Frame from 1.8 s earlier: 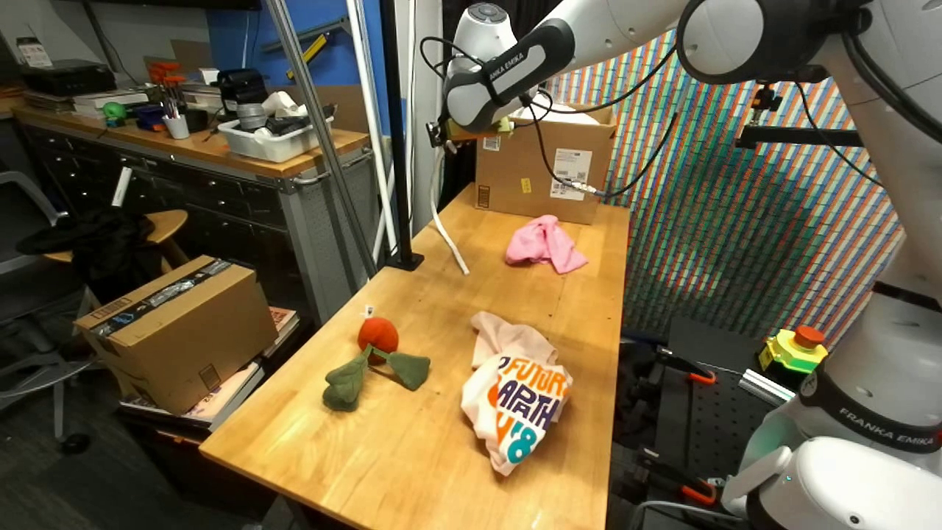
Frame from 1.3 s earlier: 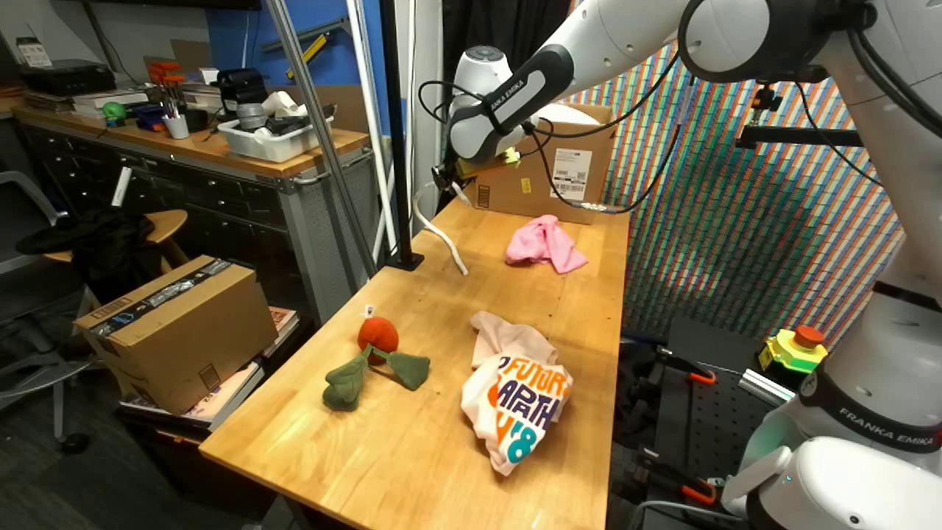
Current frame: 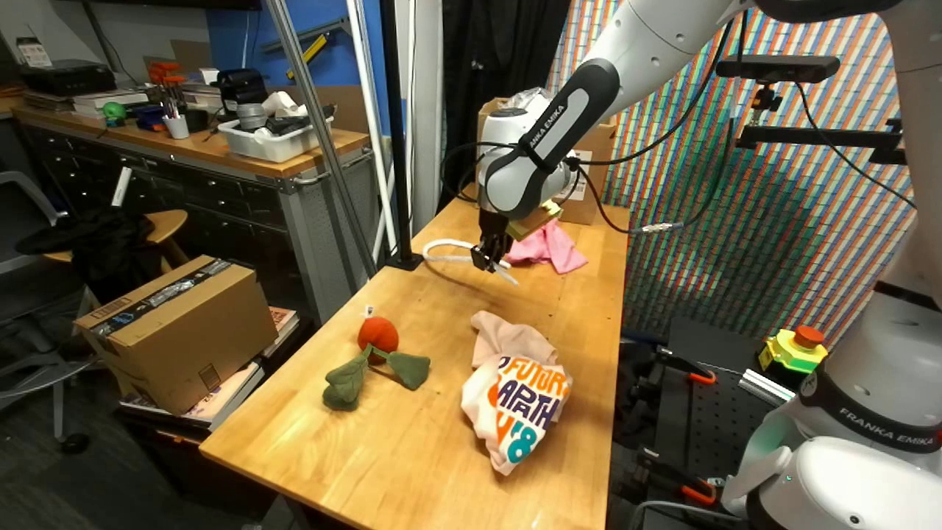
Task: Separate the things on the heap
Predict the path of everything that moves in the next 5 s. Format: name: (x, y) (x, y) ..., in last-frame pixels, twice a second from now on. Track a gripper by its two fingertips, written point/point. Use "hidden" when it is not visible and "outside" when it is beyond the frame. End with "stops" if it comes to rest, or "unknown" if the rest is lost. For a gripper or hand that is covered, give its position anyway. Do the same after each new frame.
white rope: (464, 256) (471, 257) (465, 243) (447, 237) (451, 239) (461, 244) (464, 256) (471, 259) stops
gripper: (492, 271)/(490, 273) (506, 272)/(503, 273) (484, 238)/(481, 239) (431, 183)/(427, 184) (449, 202)/(445, 203) (479, 242)/(476, 243) (493, 275)/(490, 277) (507, 273)/(504, 275) (515, 264)/(499, 277) (521, 235)/(497, 251) (534, 210)/(506, 219)

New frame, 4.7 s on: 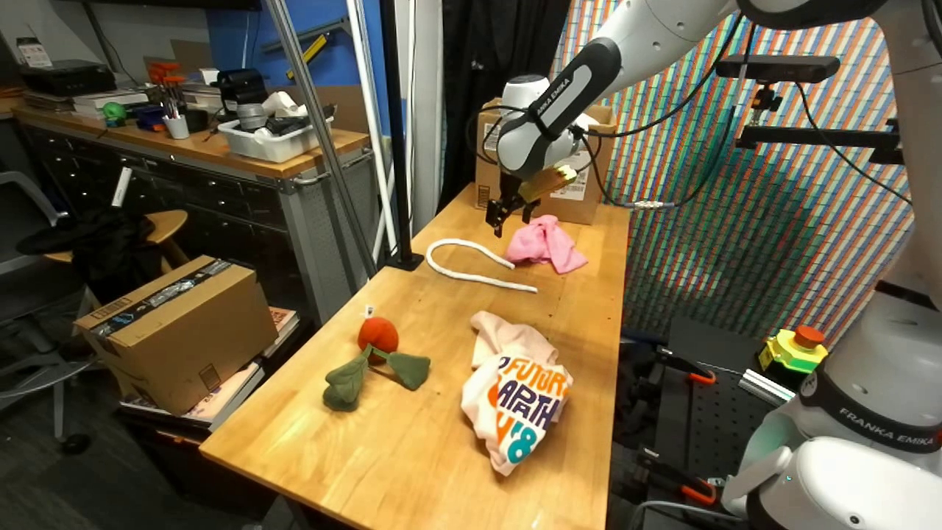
pink cloth: (546, 244) (546, 244) (546, 244) (546, 244) (546, 245) (546, 247) (546, 248) (547, 248) (550, 248) (555, 246) (571, 239)
gripper: (525, 223)/(499, 236) (538, 210)/(510, 217) (549, 218)/(519, 221) (556, 228)/(527, 232) (558, 240)/(529, 244) (561, 244)/(532, 247) (562, 247)/(534, 249) (558, 251)/(530, 254) (561, 249)/(533, 251) (568, 248)/(539, 249) (591, 244)/(560, 246)

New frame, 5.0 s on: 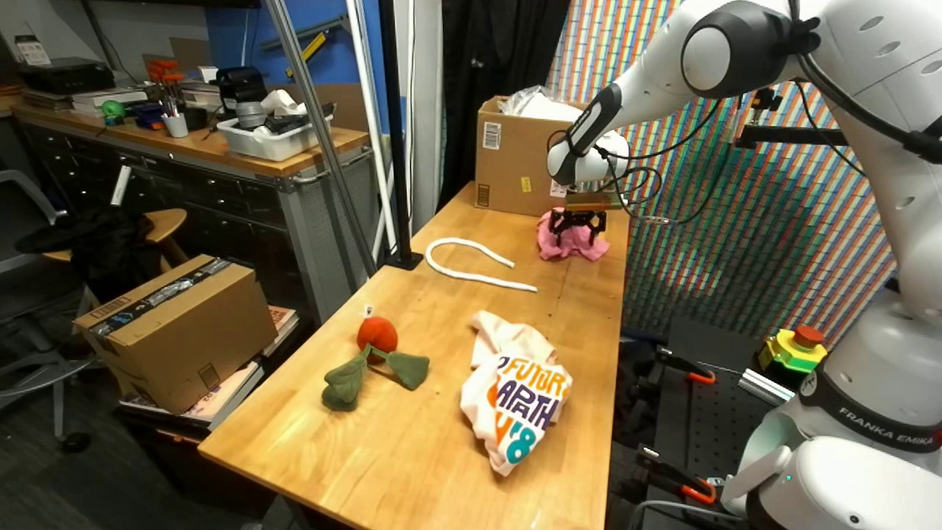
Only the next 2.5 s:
gripper: (591, 244)/(560, 246) (592, 239)/(562, 241) (556, 208)/(527, 212) (572, 156)/(549, 156) (634, 100)/(621, 90) (627, 81)/(611, 72)

